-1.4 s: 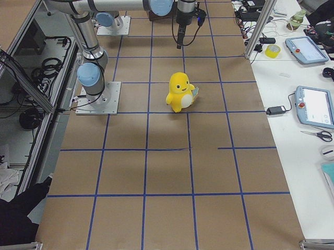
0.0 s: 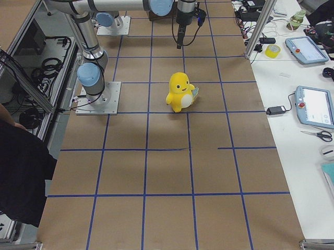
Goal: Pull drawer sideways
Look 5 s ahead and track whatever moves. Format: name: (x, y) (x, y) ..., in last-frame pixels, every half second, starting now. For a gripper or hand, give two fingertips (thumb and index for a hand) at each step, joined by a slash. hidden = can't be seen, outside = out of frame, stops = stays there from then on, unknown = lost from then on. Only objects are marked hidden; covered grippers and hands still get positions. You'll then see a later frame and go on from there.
human hand on the right: (26, 129)/(25, 132) outside outside outside outside outside (37, 120)/(36, 123) (39, 118)/(38, 122) (43, 115)/(42, 119) (47, 112)/(46, 116) (44, 104)/(42, 108)
robot's left gripper: outside outside outside/(171, 3) outside/(168, 1) outside/(169, 0) outside outside/(170, 1) outside/(167, 2) outside/(166, 1) outside outside

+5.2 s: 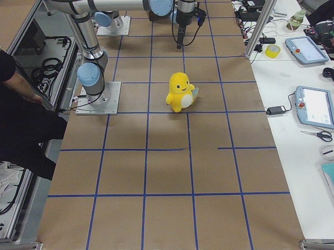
human hand on the left: outside outside (30, 117)/(27, 120) (26, 121)/(22, 124) (20, 126)/(16, 129) (24, 116)/(19, 119) (29, 102)/(25, 105) (38, 93)/(34, 96) (47, 85)/(43, 88) (46, 90)/(42, 93) (38, 103)/(34, 106)
robot's left gripper: outside outside outside outside outside outside/(170, 1) outside/(170, 2) (171, 1)/(171, 3) (171, 2)/(171, 4) outside/(170, 7) outside/(168, 10)

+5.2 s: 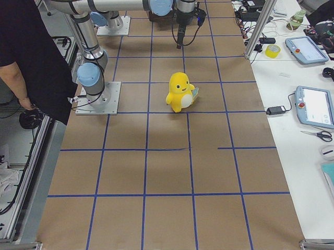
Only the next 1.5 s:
robot's left gripper: outside/(169, 10) outside/(170, 6) outside outside

